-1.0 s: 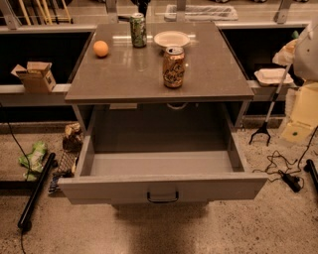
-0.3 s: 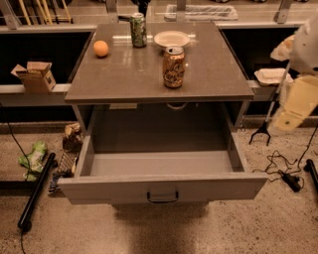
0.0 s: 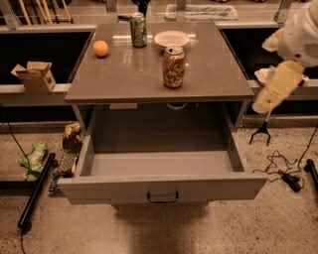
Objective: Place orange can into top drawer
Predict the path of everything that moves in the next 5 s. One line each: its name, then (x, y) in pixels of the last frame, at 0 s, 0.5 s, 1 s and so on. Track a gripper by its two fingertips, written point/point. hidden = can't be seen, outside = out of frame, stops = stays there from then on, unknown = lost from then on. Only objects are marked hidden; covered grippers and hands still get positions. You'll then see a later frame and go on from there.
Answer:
orange can: (173, 67) (173, 67) (173, 67) (173, 67) (173, 67) (173, 67) (173, 67) (173, 67) (174, 68) (183, 63) (194, 65)
robot gripper: (256, 109)/(263, 46) (228, 87)/(246, 41) (205, 75)/(228, 40) (189, 70)/(213, 39) (181, 71)/(204, 42) (172, 72)/(195, 45) (161, 73)/(184, 47) (161, 69)/(174, 53) (164, 66)/(171, 56) (175, 63)/(182, 51) (188, 67)/(194, 50)

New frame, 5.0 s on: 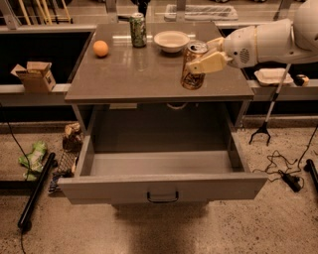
orange can: (194, 65) (194, 75) (194, 99) (184, 125) (175, 141) (167, 145) (163, 148) stops
robot gripper: (188, 67)/(194, 50) (187, 77)/(193, 60) (187, 102)/(192, 84) (178, 129)/(182, 111) (168, 145)/(173, 129) (161, 149)/(165, 133) (157, 152)/(161, 136) (157, 153)/(162, 136) (158, 153)/(162, 136) (160, 154)/(166, 131) (166, 163)/(178, 121)

